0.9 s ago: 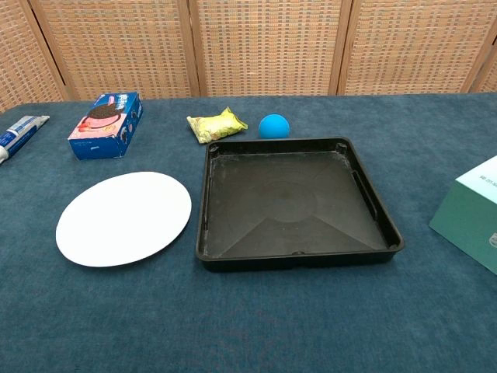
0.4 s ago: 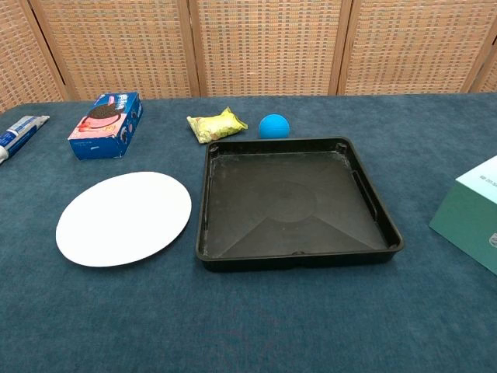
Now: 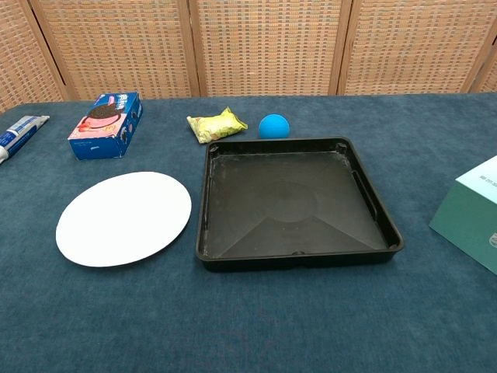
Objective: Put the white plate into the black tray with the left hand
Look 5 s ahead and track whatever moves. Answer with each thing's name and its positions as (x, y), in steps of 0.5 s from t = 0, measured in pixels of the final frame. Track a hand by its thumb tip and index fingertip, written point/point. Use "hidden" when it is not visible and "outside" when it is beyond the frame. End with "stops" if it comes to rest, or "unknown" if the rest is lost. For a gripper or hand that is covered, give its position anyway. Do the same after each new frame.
white plate: (124, 218) (124, 218) (124, 218) (124, 218) (124, 218) (124, 218) (124, 218) (124, 218) (124, 217) (125, 213) (125, 194)
five-fingered robot hand: outside outside (0, 225)/(27, 166) (15, 233)/(44, 187) (30, 245)/(57, 207) (42, 252)/(68, 216) (55, 254)/(79, 222) (64, 252)/(86, 226) (68, 246)/(87, 230) (71, 231)/(83, 228) (71, 192)/(77, 192)

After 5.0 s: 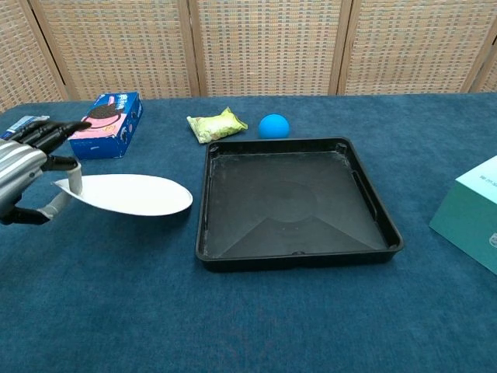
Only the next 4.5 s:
white plate: (125, 194) (119, 147) (175, 86) (231, 90) (280, 99) (306, 123) (307, 152) (299, 181) (298, 187) (298, 187)
five-fingered robot hand: (71, 192)/(77, 192) (76, 116)/(83, 107) (134, 51)/(140, 41) (196, 54)/(203, 45) (250, 63)/(257, 55) (280, 91)/(287, 84) (269, 127)/(299, 84) (237, 147)/(289, 60) (169, 145)/(208, 42) outside

